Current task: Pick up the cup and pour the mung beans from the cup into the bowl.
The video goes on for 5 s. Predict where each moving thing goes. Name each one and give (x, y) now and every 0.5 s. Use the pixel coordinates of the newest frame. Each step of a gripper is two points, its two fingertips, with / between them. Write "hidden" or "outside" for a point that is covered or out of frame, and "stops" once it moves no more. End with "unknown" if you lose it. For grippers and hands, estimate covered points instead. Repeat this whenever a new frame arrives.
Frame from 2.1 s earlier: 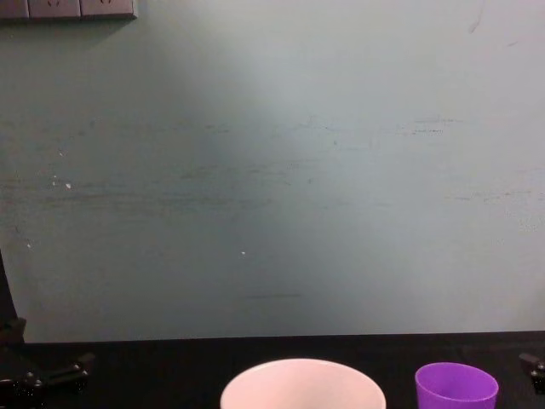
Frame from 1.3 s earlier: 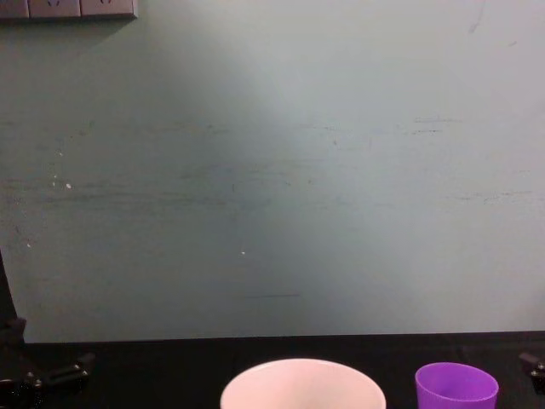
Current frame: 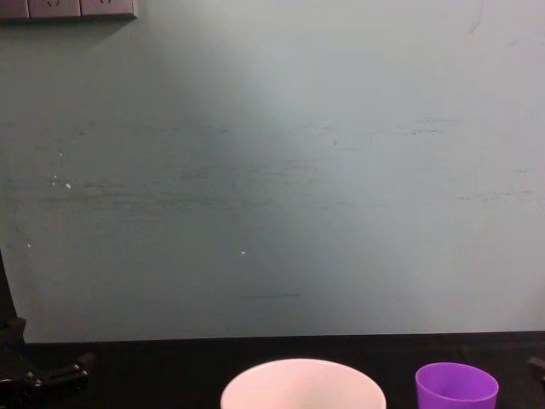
purple plastic cup: (456, 394) (456, 394) (456, 394) (456, 394) (456, 394) (456, 394) (457, 394) (457, 394) (470, 363) (483, 332) (496, 274)
right gripper: (531, 364)/(543, 333) outside (479, 407)/(533, 402) (460, 407)/(514, 394) (437, 407)/(489, 383) (421, 406)/(473, 371) (414, 406)/(469, 372) (417, 404)/(468, 377) (430, 361)/(487, 334) (444, 319)/(506, 291) (455, 254)/(521, 231)

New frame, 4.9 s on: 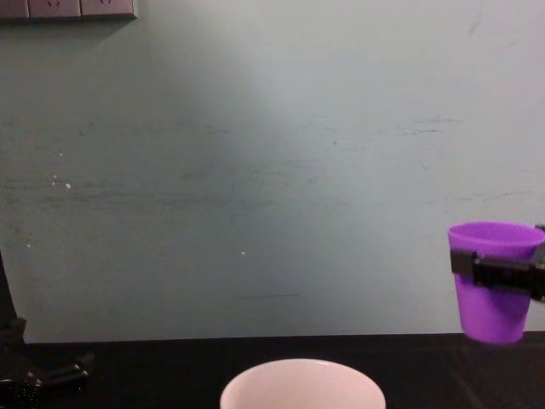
purple plastic cup: (495, 280) (500, 250) (501, 239) stops
right gripper: (454, 261)/(520, 236) (460, 227)/(525, 212) (461, 214)/(525, 203) stops

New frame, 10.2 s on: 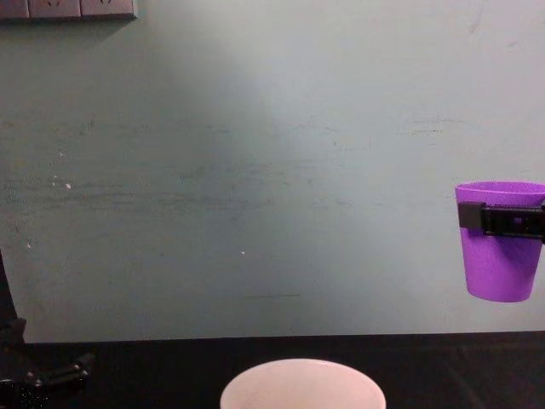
purple plastic cup: (501, 239) (501, 239) (489, 236) (463, 262) (437, 288) (417, 300) (400, 302) (388, 309) (380, 317) (378, 317) (375, 316)
mung beans: hidden hidden hidden hidden hidden hidden hidden hidden (387, 329) (376, 340) (365, 351)
right gripper: (461, 215)/(525, 204) (461, 215)/(525, 204) (450, 212)/(511, 201) (424, 253)/(473, 223) (399, 295)/(436, 244) (384, 318)/(407, 257) (376, 329)/(383, 263) (371, 338)/(366, 272) (369, 346)/(354, 282) (368, 349)/(347, 287) (367, 353)/(340, 291)

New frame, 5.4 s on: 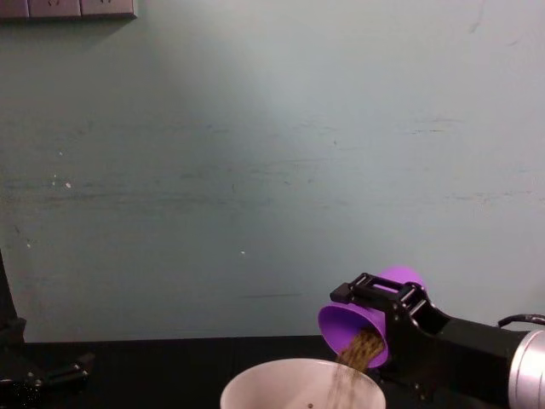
purple plastic cup: (373, 316) (370, 307) (371, 297) (393, 282) (429, 269) (447, 283) (447, 285) (457, 295) (474, 310) (481, 361) (487, 382)
right gripper: (367, 355)/(334, 295) (364, 346)/(330, 291) (364, 337)/(330, 283) (379, 321)/(361, 257) (399, 292)/(426, 231) (409, 281)/(461, 243) (409, 279)/(462, 245) (420, 283)/(477, 255) (439, 291)/(503, 269) (446, 348)/(509, 325) (451, 381)/(512, 356)

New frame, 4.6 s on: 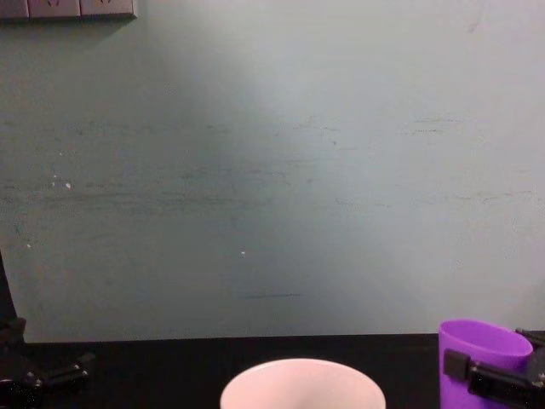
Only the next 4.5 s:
purple plastic cup: (482, 373) (488, 384) (490, 392) (485, 393) (479, 395) (482, 395) stops
right gripper: (446, 362)/(509, 338) (452, 386)/(512, 360) (454, 402)/(511, 372) (451, 404)/(502, 370) (448, 407)/(494, 367) (455, 383)/(501, 348) (462, 359)/(508, 329) outside outside outside

